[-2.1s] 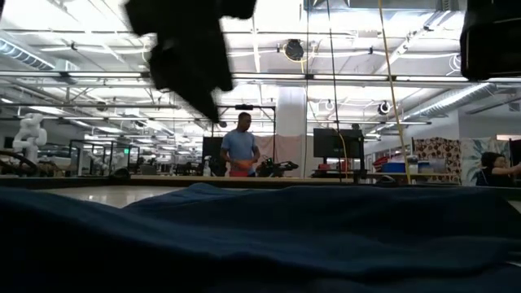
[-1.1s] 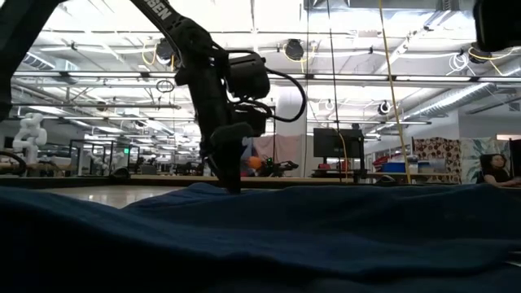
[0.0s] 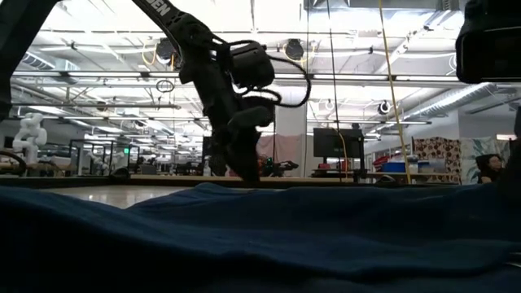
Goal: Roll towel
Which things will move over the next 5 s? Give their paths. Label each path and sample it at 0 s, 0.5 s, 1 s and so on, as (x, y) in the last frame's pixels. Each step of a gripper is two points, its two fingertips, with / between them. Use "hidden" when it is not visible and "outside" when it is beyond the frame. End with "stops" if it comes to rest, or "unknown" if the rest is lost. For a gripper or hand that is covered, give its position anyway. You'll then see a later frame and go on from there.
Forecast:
dark blue towel: (278, 238) (312, 237) (345, 235) (361, 235) (365, 235) (370, 235) (371, 235) (371, 234) (375, 233) (380, 233) (383, 233)
robot's left gripper: (252, 182)/(258, 180) (253, 203)/(258, 202) (251, 204)/(257, 204) (249, 205)/(255, 205) (250, 204)/(256, 205) (253, 204)/(259, 203) (252, 161)/(258, 157) (225, 149)/(230, 139) (223, 209)/(226, 210) (225, 223)/(228, 226) (231, 224)/(231, 227)
robot's right gripper: (502, 222)/(501, 231) outside outside outside outside outside outside outside outside outside outside

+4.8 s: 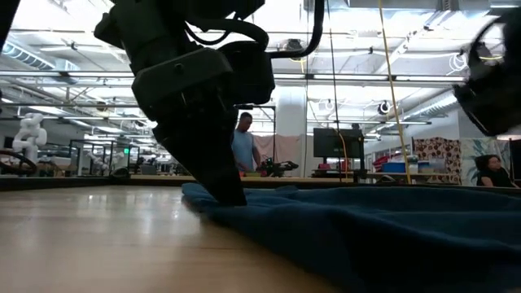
dark blue towel: (383, 233) (366, 236) (340, 241) (339, 242) (354, 240) (379, 236) (371, 237) (333, 243) (326, 244) (323, 245) (316, 246)
robot's left gripper: (230, 224)/(231, 226) (227, 219)/(226, 220) (230, 79)/(236, 59) (228, 178)/(237, 168) (180, 199)/(179, 194) (227, 159)/(233, 145) (278, 164)/(288, 143) (236, 214)/(241, 202) (265, 98)/(269, 72) (220, 169)/(221, 145) (202, 240)/(198, 228)
robot's right gripper: outside outside (410, 127)/(411, 127) (353, 188)/(353, 188) (386, 209)/(386, 209) (400, 167)/(400, 167) (410, 223)/(410, 223) (427, 202)/(427, 202) (433, 158)/(433, 158) (434, 227)/(434, 227) (461, 233)/(461, 233)

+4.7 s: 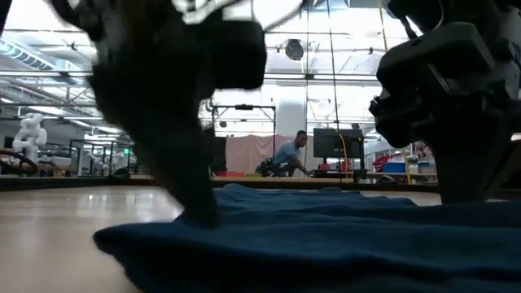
dark blue towel: (322, 246) (313, 246) (305, 247) (301, 247) (294, 248) (290, 248) stops
robot's left gripper: (210, 225)/(208, 210) (193, 215)/(187, 200) (210, 149)/(200, 109) (143, 203)/(113, 170) (188, 184)/(171, 157) (197, 212)/(186, 200) (266, 106)/(281, 74) (319, 92)/(335, 70) (288, 133)/(309, 113) (240, 160)/(261, 148) (220, 173)/(236, 169)
robot's right gripper: (453, 241)/(453, 241) (445, 184)/(445, 184) (509, 233)/(509, 233) (519, 179)/(519, 179) (502, 220)/(502, 220) outside (489, 80)/(489, 80) (486, 41)/(486, 41) (483, 57)/(483, 57) (442, 82)/(442, 82) (419, 86)/(419, 86)

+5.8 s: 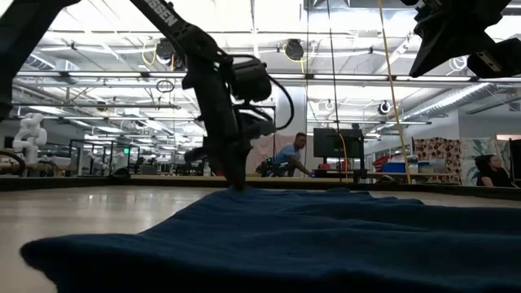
dark blue towel: (290, 248) (280, 221) (275, 209) (272, 208) stops
robot's left gripper: (240, 189)/(241, 188) (230, 190)/(231, 190) (223, 180)/(223, 180) (227, 120)/(227, 119) (203, 63)/(203, 61) (158, 38)/(157, 36) (150, 26)/(148, 24) outside (187, 54)/(186, 53) (145, 92)/(115, 84) (131, 62)/(79, 52)
robot's right gripper: (414, 85)/(414, 85) (413, 84)/(413, 84) (413, 84)/(413, 84) (428, 84)/(428, 84) (442, 78)/(442, 78) (395, 64)/(395, 64) (386, 81)/(386, 81) (368, 95)/(368, 95) (434, 128)/(433, 128) (478, 171)/(438, 163) (424, 191)/(386, 176)

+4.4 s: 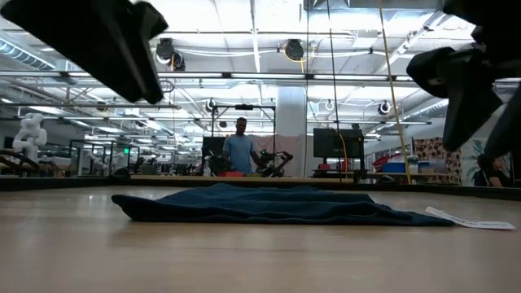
robot's left gripper: (158, 98)/(140, 95) (126, 65)/(71, 52) (138, 87)/(89, 89) (121, 132)/(59, 144) (145, 140)/(101, 163) (177, 142)/(148, 162) (145, 156)/(101, 180) (143, 189)/(106, 221) (151, 201)/(126, 223) (146, 220)/(144, 222) (153, 159)/(152, 159)
robot's right gripper: (485, 168)/(448, 162) (463, 198)/(412, 180) (413, 241)/(378, 216) (438, 244)/(403, 228) (443, 246)/(400, 225) (449, 189)/(409, 175) (476, 176)/(426, 166) (428, 178)/(390, 163) (409, 159)/(378, 157) (448, 156)/(400, 154) (464, 177)/(409, 154)

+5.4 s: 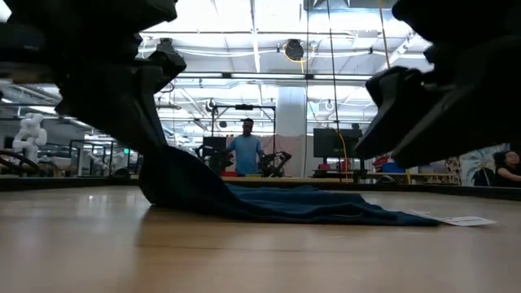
dark blue towel: (256, 199) (256, 198) (256, 198) (256, 199) (258, 199) (263, 199) (276, 192) (284, 192) (285, 200) (292, 201) (295, 200)
robot's left gripper: (164, 155)/(164, 155) (165, 151)/(165, 151) (166, 150)/(165, 151) (160, 159)/(159, 159) (169, 153)/(167, 154) (169, 152)/(168, 153) (146, 150)/(144, 150) (154, 199)/(153, 198) (153, 207)/(153, 207) stops
robot's right gripper: (385, 178)/(353, 169) (282, 229)/(282, 194) (376, 222)/(357, 200) (405, 187)/(378, 180) (397, 246)/(364, 229) (373, 247)/(371, 246) (403, 207)/(403, 208) (412, 216)/(411, 217) (393, 214)/(391, 219) (397, 140)/(375, 150) (425, 185)/(402, 179)

